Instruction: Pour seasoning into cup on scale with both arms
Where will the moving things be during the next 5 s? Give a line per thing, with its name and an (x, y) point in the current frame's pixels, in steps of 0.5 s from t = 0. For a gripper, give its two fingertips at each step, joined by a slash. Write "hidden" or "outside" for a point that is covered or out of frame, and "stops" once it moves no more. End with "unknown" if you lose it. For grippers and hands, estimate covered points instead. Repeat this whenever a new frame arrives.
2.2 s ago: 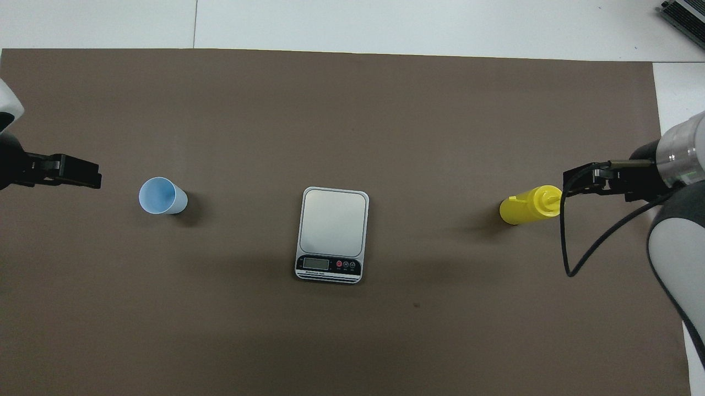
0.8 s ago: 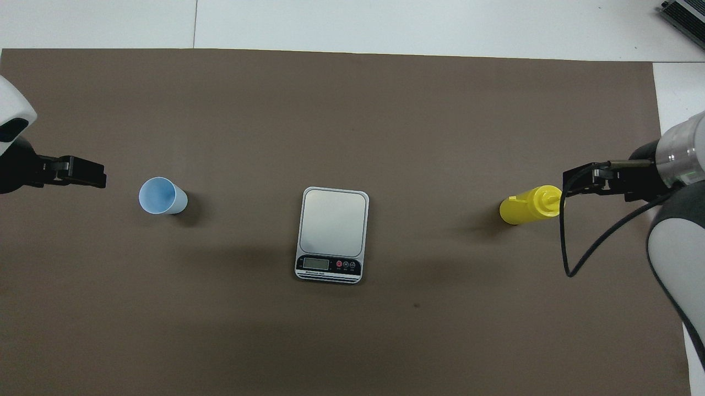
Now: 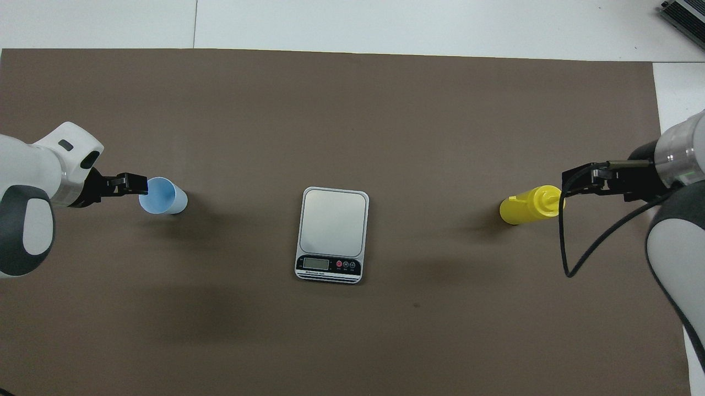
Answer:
blue plastic cup: (163, 197) (163, 197) (163, 197) (163, 193) (155, 167) (228, 174) (297, 193) (329, 208) stops
robot's left gripper: (140, 187)/(96, 195) (153, 191)/(112, 201) (160, 193)/(128, 202) (151, 197)/(149, 197) (135, 170)/(133, 171) (208, 172)/(206, 172) (289, 199)/(288, 199) (315, 210)/(313, 210) (319, 208)/(318, 208) (329, 205)/(301, 208) (271, 176)/(225, 181)

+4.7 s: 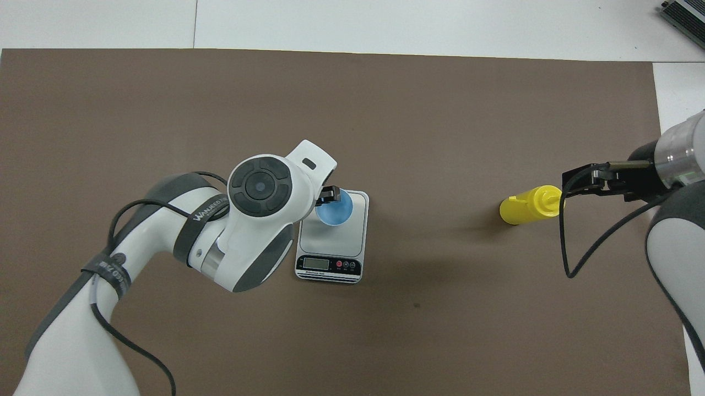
yellow squeeze bottle: (531, 205) (531, 205) (531, 205) (531, 205) (531, 205) (531, 205) (524, 202) (507, 192) (461, 181) (439, 180) (436, 176)
robot's left gripper: (323, 195)/(282, 202) (229, 169)/(180, 173) (132, 179)/(76, 176) (95, 179)/(36, 178) (89, 183)/(28, 182) stops
robot's right gripper: (626, 193)/(568, 190) (634, 190)/(576, 192) (640, 183)/(595, 199) (626, 182)/(599, 210) (594, 196)/(579, 229) (563, 198)/(552, 232) (526, 187)/(514, 221) (501, 187)/(493, 210) (450, 173)/(440, 196) (443, 172)/(435, 195) (442, 165)/(438, 191)

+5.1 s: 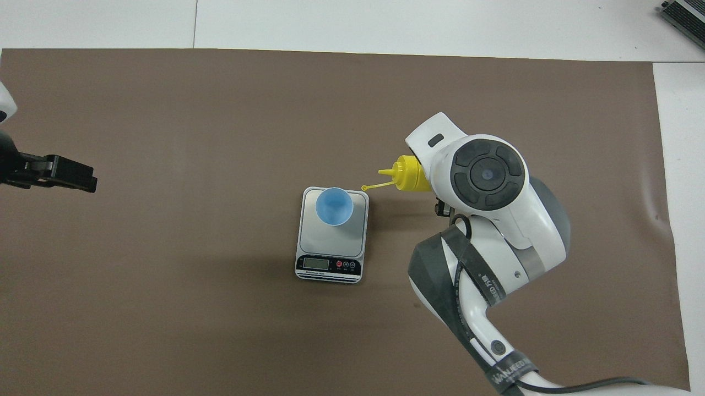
yellow squeeze bottle: (436, 175) (443, 165) (418, 164) (397, 168) (392, 164) (391, 155) (397, 135) (422, 135) (451, 147) (480, 149) (495, 153)
robot's right gripper: (447, 159)/(443, 185) (445, 147)/(448, 173) (407, 148)/(418, 172) (391, 150)/(405, 171) (386, 151)/(401, 172) (384, 138)/(399, 159) (389, 113)/(403, 136) (415, 118)/(420, 145) (464, 134)/(457, 161) (484, 144)/(475, 168) (487, 153)/(479, 174)

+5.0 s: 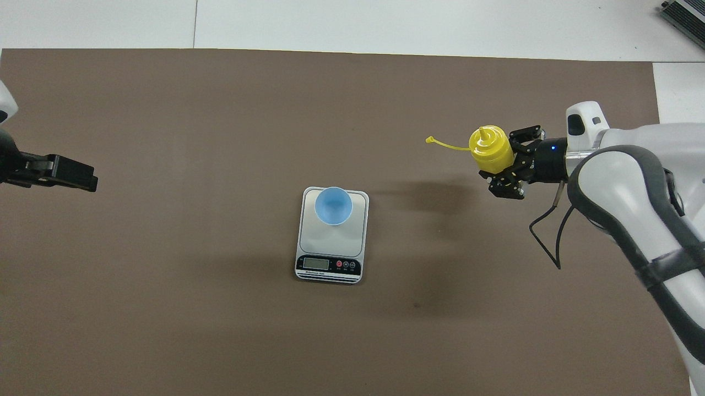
yellow squeeze bottle: (495, 153) (500, 171) (504, 185) (507, 190) (512, 193) (517, 196) stops
robot's right gripper: (487, 152)/(479, 174) (490, 168)/(481, 188) (491, 176)/(481, 194) (510, 167)/(492, 199) (527, 172)/(511, 208) (562, 168)/(549, 208) (614, 142)/(599, 187) (622, 140)/(601, 186) (590, 138)/(549, 173) (613, 151)/(554, 158) (605, 180)/(547, 175)

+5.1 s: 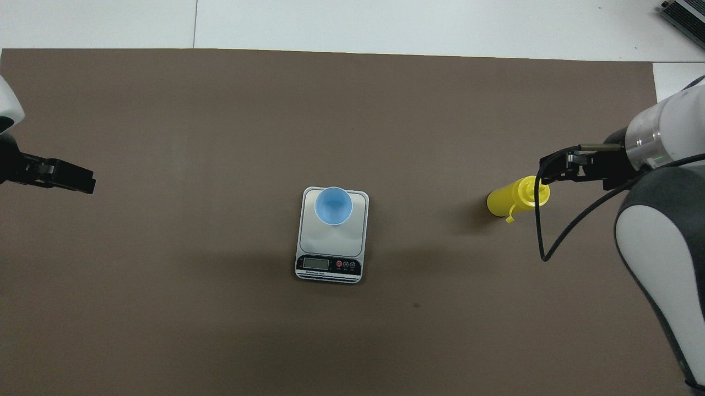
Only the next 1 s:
robot's right gripper: (604, 183)/(546, 178) (601, 193)/(544, 189) (595, 197)/(539, 194)

